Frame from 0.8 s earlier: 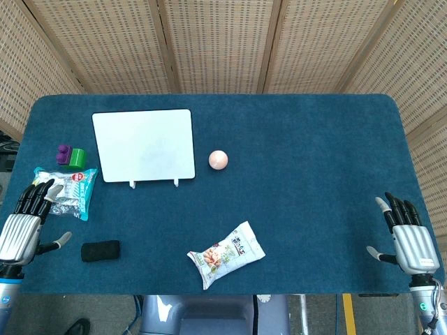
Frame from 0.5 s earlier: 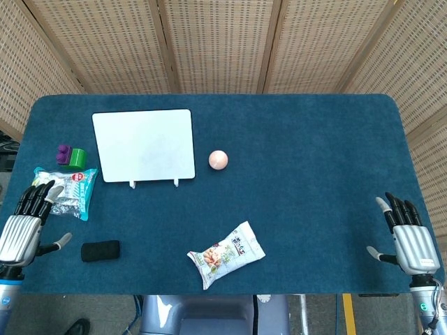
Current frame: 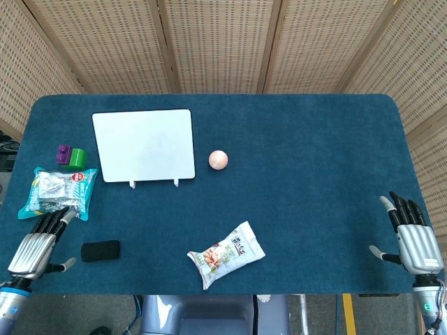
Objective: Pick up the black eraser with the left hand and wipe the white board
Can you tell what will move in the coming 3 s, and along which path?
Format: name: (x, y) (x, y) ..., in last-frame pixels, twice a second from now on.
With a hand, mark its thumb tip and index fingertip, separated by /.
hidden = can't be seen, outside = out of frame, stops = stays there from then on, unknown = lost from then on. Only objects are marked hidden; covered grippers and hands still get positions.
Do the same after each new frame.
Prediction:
black eraser: (101, 251) (101, 251) (101, 251) (103, 232) (114, 185) (127, 145) (132, 136)
left robot hand: (74, 260)/(75, 209) (87, 265)/(92, 224) (98, 263)/(103, 237) (101, 245)/(103, 221) (114, 197)/(111, 175) (127, 156)/(123, 136) (133, 149)/(130, 117)

